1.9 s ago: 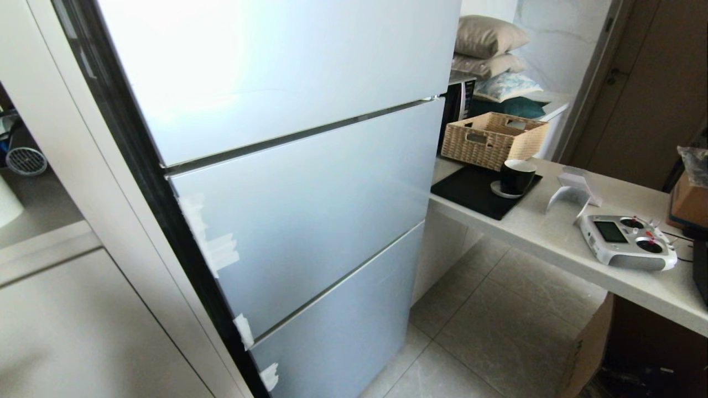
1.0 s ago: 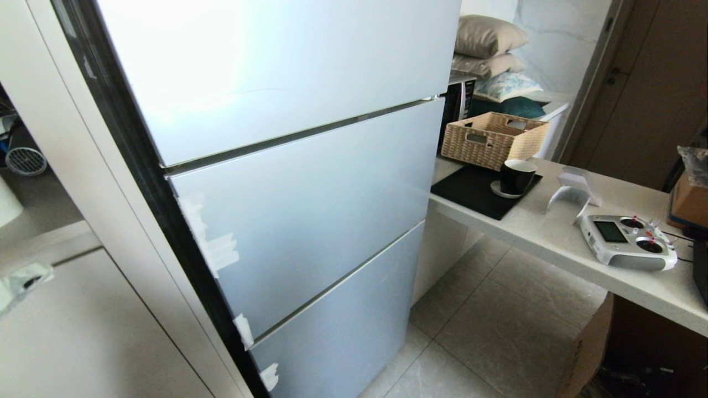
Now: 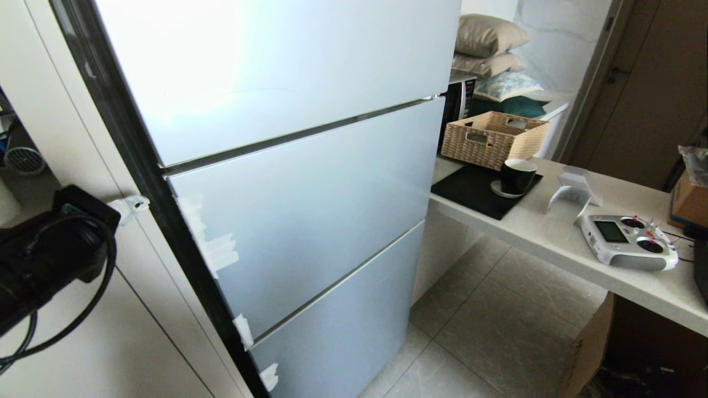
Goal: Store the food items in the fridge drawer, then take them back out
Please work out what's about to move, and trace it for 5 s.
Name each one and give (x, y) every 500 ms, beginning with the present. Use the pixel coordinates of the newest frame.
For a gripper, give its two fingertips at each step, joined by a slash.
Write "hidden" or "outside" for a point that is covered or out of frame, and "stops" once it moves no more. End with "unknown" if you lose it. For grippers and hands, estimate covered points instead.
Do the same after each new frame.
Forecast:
silver middle fridge door: (316, 206) (316, 206) (316, 206) (316, 206) (316, 206) (320, 211) (327, 219) (340, 232) (442, 255) (538, 251) (566, 225)
robot's left gripper: (137, 193)/(138, 191) (156, 190)/(157, 188) (178, 193)/(179, 191) (192, 199)/(193, 198) (196, 203)/(197, 201) (197, 217)/(198, 216) (212, 228)/(213, 227) (240, 289)/(241, 288) (194, 285)/(194, 284) (145, 270)/(146, 270) (22, 328)/(25, 327)

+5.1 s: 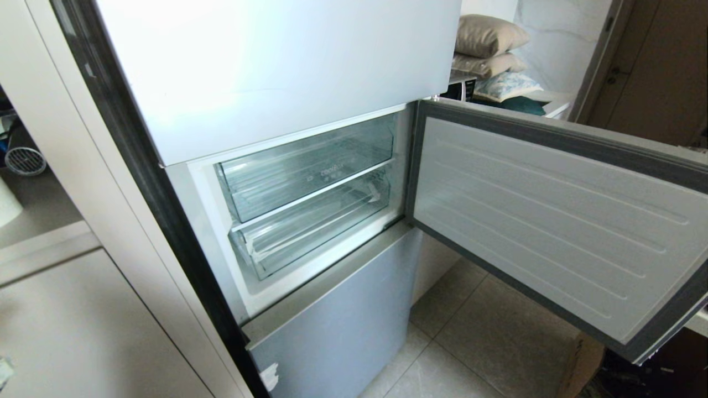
silver middle fridge door: (566, 218) (568, 208) (568, 213) (567, 217) (566, 218) (566, 218) (593, 226) (627, 235) (656, 242) (677, 242) (678, 224)
clear plastic drawer with tape: (314, 220) (314, 220) (314, 220) (314, 220) (314, 220) (314, 220) (353, 220) (401, 219) (452, 222) (504, 228) (510, 214)

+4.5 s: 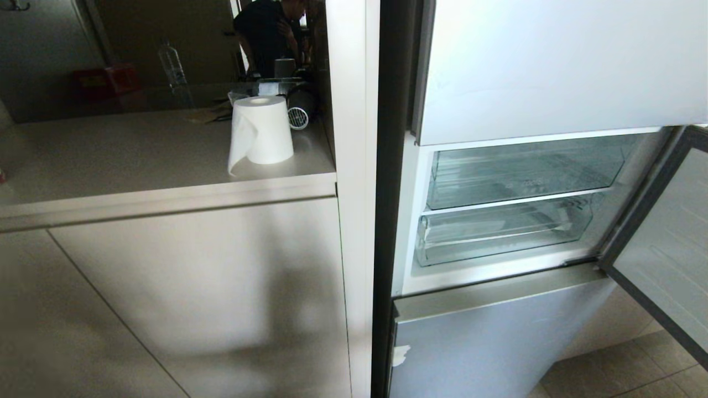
silver middle fridge door: (677, 243) (678, 225) (679, 210) stops
clear plastic drawer with tape: (503, 229) (509, 215) (514, 202) stops
robot's right gripper: outside outside outside outside (681, 358)/(682, 358) (520, 269)/(541, 267) (478, 242)/(516, 237) (447, 238)/(489, 231) (439, 242)/(484, 234) (438, 237)/(484, 231) (428, 219)/(474, 214)

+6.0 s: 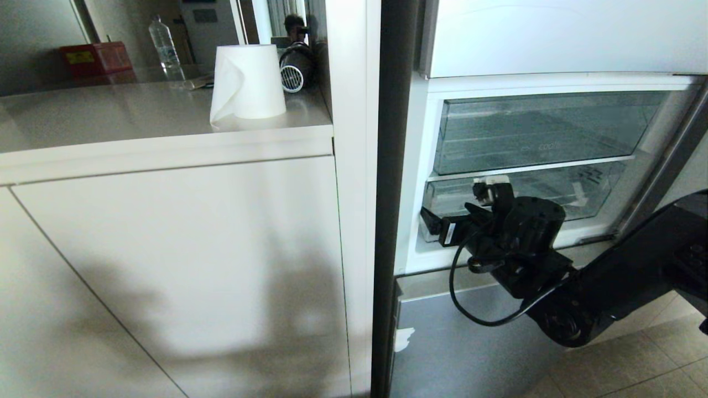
clear plastic drawer with tape: (514, 202) (514, 202) (514, 202) (527, 209) (535, 216) (535, 216) (535, 216) (536, 216) (539, 219) (551, 230) (562, 242)
robot's right gripper: (420, 207)/(465, 202) (424, 200)/(449, 197) (424, 203)/(427, 202) (435, 220)/(438, 220) (436, 258)/(458, 251) (480, 237)/(526, 227) (509, 192)/(564, 191) (484, 183)/(535, 183) (484, 201)/(534, 196) (508, 215)/(562, 210) (530, 237)/(586, 234)

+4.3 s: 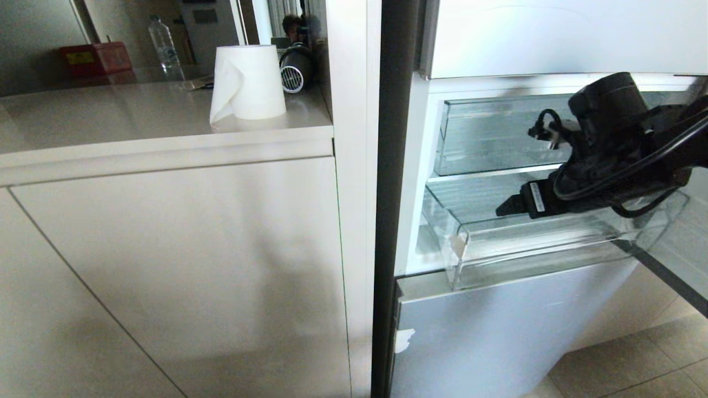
clear plastic drawer with tape: (547, 224) (557, 236) (569, 250) (569, 250) (569, 250) (569, 250) (569, 250) (573, 257) (575, 262) stops
robot's right gripper: (496, 212)/(549, 206) (517, 227)/(572, 222) (542, 237)/(600, 236) (552, 213)/(613, 215) (603, 211)/(671, 213) (586, 201)/(651, 207) (580, 221)/(641, 230) (601, 227)/(664, 239) (610, 229)/(674, 241) (615, 198)/(675, 210) (674, 203)/(692, 206)

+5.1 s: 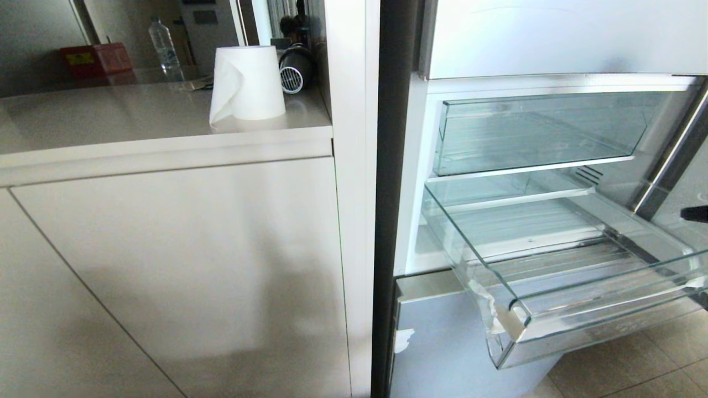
silver middle fridge door: (679, 210) (679, 210) (679, 210) (679, 210) (679, 210) (672, 202) (662, 191) (622, 184) (586, 180) (574, 179) (574, 179)
clear plastic drawer with tape: (575, 263) (575, 263) (575, 263) (575, 263) (575, 263) (560, 258) (539, 251) (449, 237) (376, 232) (355, 232) (355, 232)
robot's right gripper: (681, 208)/(686, 209) (646, 226)/(647, 226) (630, 271)/(631, 271) outside outside outside outside outside outside outside outside

